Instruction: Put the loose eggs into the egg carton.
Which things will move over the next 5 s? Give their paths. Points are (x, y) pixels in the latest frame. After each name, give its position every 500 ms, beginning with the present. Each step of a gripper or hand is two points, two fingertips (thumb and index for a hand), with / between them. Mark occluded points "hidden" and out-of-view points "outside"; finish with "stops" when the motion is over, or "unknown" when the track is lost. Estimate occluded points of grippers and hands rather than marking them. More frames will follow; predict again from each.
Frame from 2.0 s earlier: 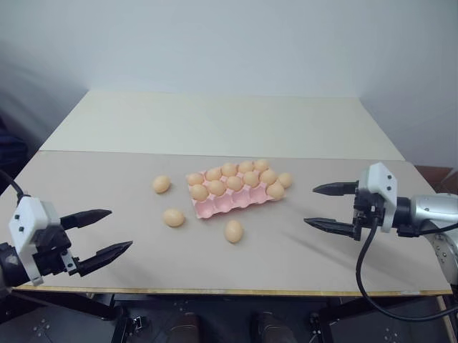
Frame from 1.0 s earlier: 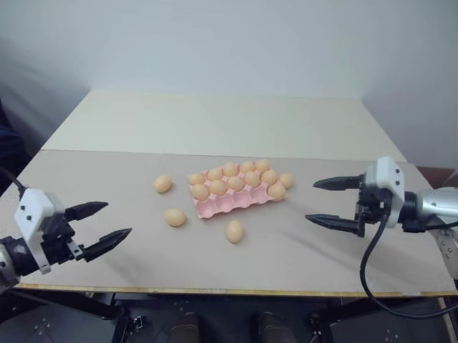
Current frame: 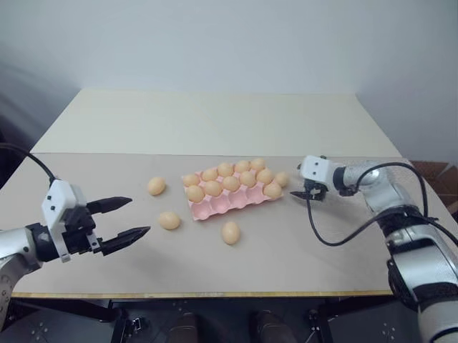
brown egg: (281, 179) (277, 179) (273, 179) (269, 177) (268, 179) (268, 179) (278, 174) (288, 169) (243, 174) (243, 191) (246, 191)
brown egg: (230, 232) (227, 232) (225, 232) (225, 232) (223, 232) (224, 232) (223, 232) (223, 232) (220, 232) (223, 231) (226, 231)
brown egg: (169, 220) (166, 221) (163, 222) (164, 222) (162, 222) (162, 222) (162, 223) (161, 223) (158, 223) (161, 222) (164, 220)
brown egg: (156, 186) (153, 187) (149, 188) (150, 188) (147, 189) (148, 189) (147, 189) (147, 189) (143, 189) (147, 187) (150, 186)
pink egg carton: (230, 190) (227, 190) (223, 190) (220, 189) (218, 190) (219, 190) (218, 190) (218, 190) (215, 190) (218, 189) (222, 189)
left gripper: (132, 199)/(150, 227) (127, 205)/(146, 232) (119, 209)/(140, 237) (114, 207)/(136, 235) (117, 204)/(139, 232) (119, 207)/(141, 235) (120, 204)/(142, 233) (121, 202)/(142, 231) (140, 194)/(157, 224) (140, 196)/(157, 227) (126, 201)/(143, 231)
right gripper: (297, 167)/(290, 192) (289, 168)/(283, 190) (278, 170)/(274, 188) (279, 176)/(276, 179) (281, 163)/(278, 188) (267, 163)/(270, 189) (277, 162)/(278, 182) (288, 161)/(286, 176) (243, 166)/(239, 180) (245, 161)/(240, 191) (298, 170)/(289, 202)

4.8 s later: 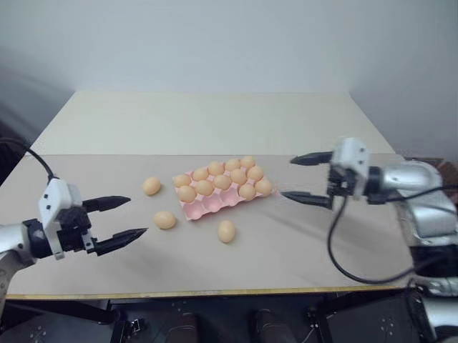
brown egg: (226, 231) (225, 231) (225, 231) (216, 232) (189, 235) (177, 232) (180, 227) (179, 227) (181, 226) (178, 226) (174, 208)
brown egg: (165, 220) (163, 221) (163, 220) (163, 220) (162, 221) (163, 214) (161, 202) (157, 197) (160, 193) (161, 192) (164, 191)
left gripper: (131, 199)/(148, 228) (119, 205)/(135, 235) (120, 207)/(135, 236) (123, 208)/(138, 239) (122, 210)/(139, 240) (121, 213)/(138, 242) (115, 214)/(132, 243) (132, 209)/(147, 239) (167, 209)/(176, 238) (183, 214)/(188, 236) (185, 199)/(190, 217)
right gripper: (290, 161)/(281, 193) (311, 183)/(303, 215) (267, 202)/(262, 234) (223, 218)/(221, 241) (217, 219)/(214, 230) (234, 199)/(230, 220) (288, 180)/(283, 212) (308, 190)/(306, 224) (307, 188)/(305, 222) (308, 185)/(305, 220) (310, 182)/(306, 217)

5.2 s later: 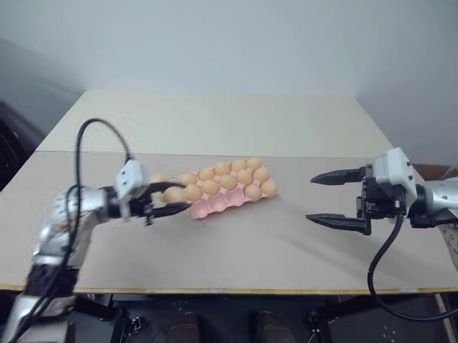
brown egg: (174, 196) (233, 186) (228, 195) (233, 195) stops
brown egg: (166, 191) hidden (157, 195) (162, 193) (164, 192) (162, 193) (165, 192) (165, 202) (164, 194) (185, 187) (205, 190)
brown egg: (158, 182) (151, 184) (147, 187) (154, 184) (155, 184) (152, 184) (132, 170) (109, 156) (91, 150) (82, 149) hidden
left gripper: (185, 186)/(192, 204) (240, 177)/(246, 193) (209, 152)/(219, 181) (107, 196)/(128, 224) (120, 191)/(144, 217) (156, 178)/(175, 197) (168, 182)/(184, 200) (172, 194)/(180, 204) (173, 185)/(182, 196) (195, 178)/(202, 190) (215, 178)/(221, 195)
right gripper: (310, 181)/(306, 216) (313, 182)/(306, 219) (314, 176)/(306, 213) (306, 176)/(301, 210) (307, 178)/(302, 212) (306, 179)/(301, 214) (307, 180)/(301, 216) (309, 177)/(302, 214) (309, 174)/(301, 210) (313, 185)/(305, 220) (322, 203)/(314, 239)

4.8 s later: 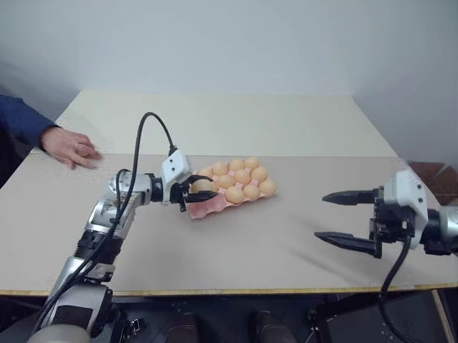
brown egg: (203, 189) (208, 191) (212, 196) (216, 201) stops
brown egg: hidden hidden hidden (125, 178) (129, 171) (128, 169) (129, 167) (137, 163) (148, 164) (156, 179) (148, 209)
left gripper: (213, 180)/(218, 193) (218, 174)/(225, 198) (170, 182)/(181, 207) (122, 190)/(137, 217) (119, 171)/(140, 191) (128, 153)/(150, 164) (125, 156)/(145, 162) (125, 165)/(145, 170) (122, 176)/(145, 181) (120, 174)/(144, 182) (126, 163)/(146, 180)
right gripper: (322, 199)/(313, 234) (321, 209)/(315, 247) (321, 203)/(315, 240) (320, 197)/(315, 234) (314, 195)/(311, 232) (312, 195)/(308, 233) (319, 199)/(313, 240) (323, 197)/(315, 239) (324, 193)/(315, 234) stops
human hand: (87, 145)/(95, 150) (80, 148)/(85, 158) outside outside outside outside outside outside outside (115, 122)/(126, 118) (66, 80)/(59, 66)

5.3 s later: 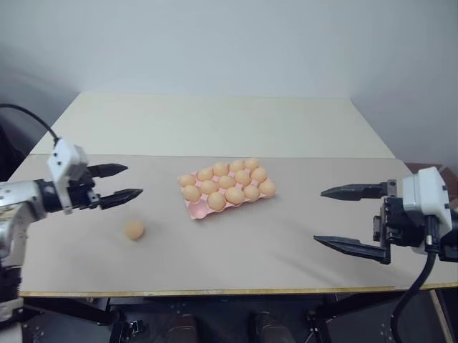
brown egg: (134, 229) (147, 256) (166, 245) (170, 237) (173, 245) (175, 242) (177, 226) (183, 207) (193, 194) (195, 202) (198, 209)
left gripper: (128, 167)/(143, 190) (110, 191)/(117, 220) (117, 192)/(123, 223) (133, 200)/(136, 231) (160, 213)/(160, 244) (187, 230)/(184, 260) (193, 217)/(191, 242) (200, 198)/(199, 218) (210, 186)/(212, 202) (158, 183)/(166, 207) (111, 186)/(127, 218)
right gripper: (320, 194)/(313, 237) (322, 197)/(317, 239) (323, 194)/(318, 237) (323, 195)/(318, 237) (321, 195)/(317, 238) (318, 196)/(314, 239) (318, 196)/(313, 239) (318, 195)/(313, 239) (318, 194)/(313, 237) (315, 187)/(309, 226) (311, 179)/(304, 213)

